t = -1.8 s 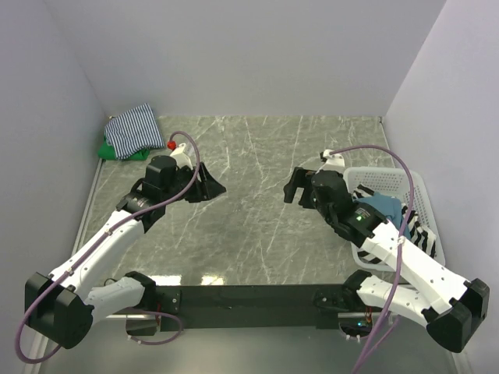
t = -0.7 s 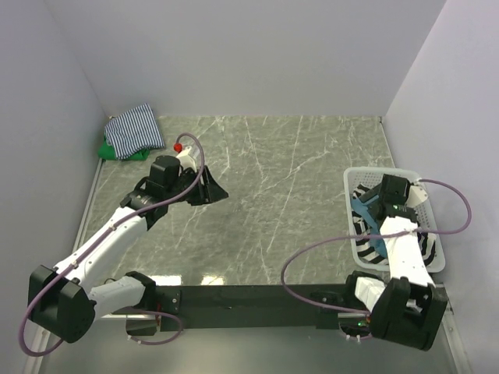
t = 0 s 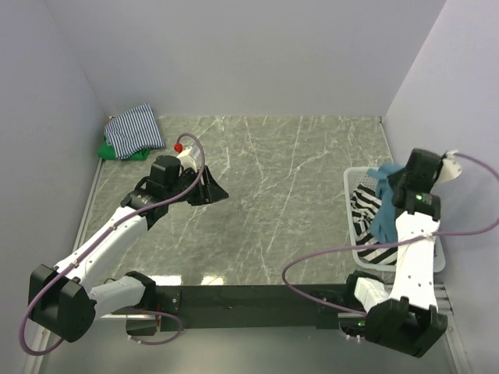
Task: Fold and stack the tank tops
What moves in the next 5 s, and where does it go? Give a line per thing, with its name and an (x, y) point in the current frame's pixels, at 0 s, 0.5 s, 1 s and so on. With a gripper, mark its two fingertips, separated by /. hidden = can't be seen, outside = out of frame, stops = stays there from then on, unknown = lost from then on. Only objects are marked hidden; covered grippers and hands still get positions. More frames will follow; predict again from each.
blue tank top: (389, 203) (302, 97) (257, 153) (243, 174) (246, 173) (247, 178) (241, 199) (240, 203) (240, 203) (240, 203) (246, 189)
robot's left gripper: (218, 196)/(228, 195) (201, 176)/(212, 172) (197, 195)/(206, 188) (214, 201)/(223, 194) (229, 185)/(229, 185) (166, 155)/(166, 155) (167, 167)/(172, 157) (171, 188)/(179, 175) (124, 181)/(130, 166) (134, 183)/(139, 169) (159, 188)/(165, 176)
robot's right gripper: (398, 177)/(398, 177) (306, 92)/(310, 93) (265, 203)/(280, 204) (254, 196)/(270, 197) (275, 197)/(275, 197) (302, 188)/(302, 188) (294, 216)/(302, 218) (242, 198)/(251, 197) (203, 218)/(210, 216) (207, 226)/(215, 223) (220, 193)/(220, 193)

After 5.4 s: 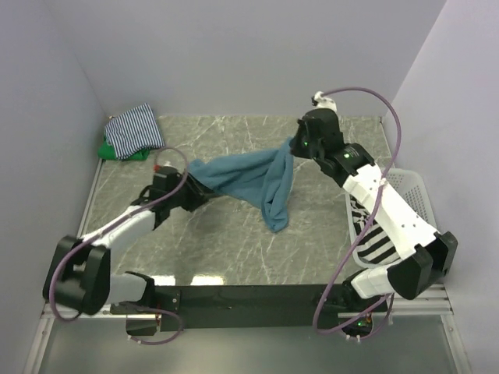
blue tank top: (251, 178) (257, 189) (257, 189) (257, 188) (259, 187) (249, 156) (243, 123) (240, 103) (231, 78) (232, 131) (233, 181)
robot's left gripper: (208, 200)/(214, 193) (262, 219)/(267, 217) (266, 228)/(275, 225) (268, 224)/(276, 221) (272, 224)/(272, 224) (209, 155)/(209, 155) (143, 79)/(143, 79) (152, 70)/(152, 70) (160, 43)/(160, 43) (175, 142)/(175, 142) (187, 235)/(187, 235)
robot's right gripper: (291, 143)/(291, 143) (305, 163)/(305, 163) (309, 160)/(309, 160) (311, 156)/(311, 156) (311, 156)/(311, 156) (314, 121)/(314, 121) (329, 82)/(329, 82) (313, 77)/(313, 77) (293, 44)/(293, 44) (294, 141)/(295, 141) (293, 214)/(297, 216)

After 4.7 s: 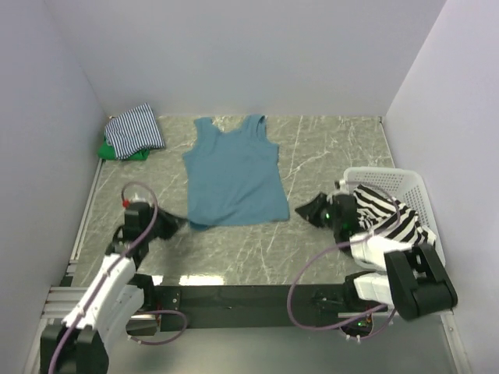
blue tank top: (235, 176) (232, 185) (232, 185) (236, 189) (242, 189) (242, 188) (242, 182) (242, 169) (244, 188) stops
robot's left gripper: (186, 220)/(186, 220) (186, 234)/(186, 234) (184, 230)/(184, 230) (189, 240)/(189, 240) (193, 241)/(193, 241) (193, 239)/(193, 239) (194, 226)/(194, 226) (179, 175)/(179, 175) (200, 240)/(200, 240) (201, 237)/(201, 237) (201, 219)/(201, 219)
robot's right gripper: (296, 208)/(298, 209) (288, 214)/(295, 218) (287, 223)/(294, 226) (299, 221)/(299, 221) (318, 215)/(318, 215) (317, 214)/(317, 214) (317, 214)/(317, 214) (317, 172)/(317, 172) (314, 216)/(319, 219) (284, 226)/(290, 226) (243, 252)/(249, 250)

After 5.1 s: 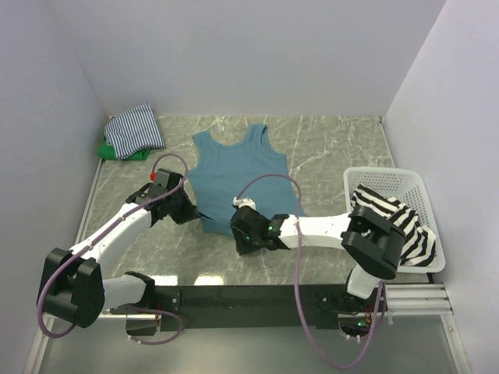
robot's right gripper: (238, 249)/(246, 246) (250, 233)/(260, 231) (259, 223)/(270, 222) (282, 222)/(295, 224) (298, 229)/(308, 232) (299, 228)/(305, 230) (302, 212)/(302, 212) (305, 207)/(305, 207) (301, 215)/(308, 218) (300, 224)/(308, 227) (293, 228)/(304, 230)

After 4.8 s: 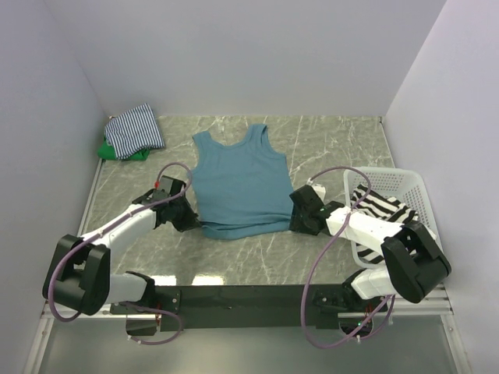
robot's left gripper: (201, 225)/(201, 225) (198, 230)/(198, 230) (196, 223)/(196, 223) (194, 211)/(204, 205) (214, 207)/(223, 205) (226, 218)/(235, 218) (230, 222)/(235, 222) (227, 231)/(232, 231) (225, 246)/(230, 246) (213, 251)/(218, 250) (207, 245)/(213, 243)
robot's right gripper: (293, 227)/(304, 229) (292, 227)/(304, 230) (294, 226)/(305, 228) (295, 226)/(306, 228) (298, 234)/(309, 236) (294, 231)/(305, 233) (289, 225)/(299, 227) (284, 225)/(294, 227) (284, 234)/(294, 236) (287, 234)/(296, 236) (301, 227)/(311, 230)

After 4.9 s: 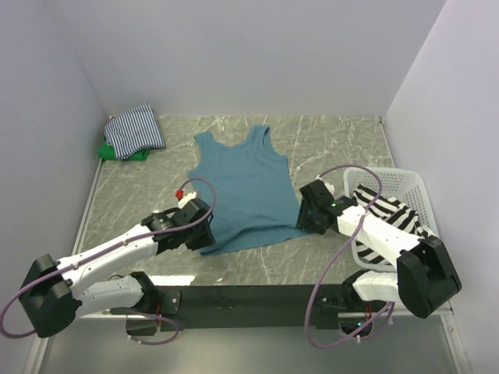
robot's left gripper: (209, 243)/(215, 242) (199, 238)/(204, 236) (200, 237)/(205, 235) (202, 235)/(203, 235) (196, 237)/(205, 233) (220, 233)/(230, 233) (227, 238)/(240, 240) (229, 235)/(234, 236) (237, 236)/(237, 236) stops
robot's right gripper: (298, 227)/(308, 230) (303, 228)/(313, 231) (311, 230)/(311, 230) (313, 222)/(313, 222) (311, 227)/(318, 229) (269, 226)/(277, 224) (259, 230)/(267, 227) (265, 232)/(275, 228) (271, 226)/(282, 223) (272, 232)/(282, 229) (273, 235)/(281, 233)

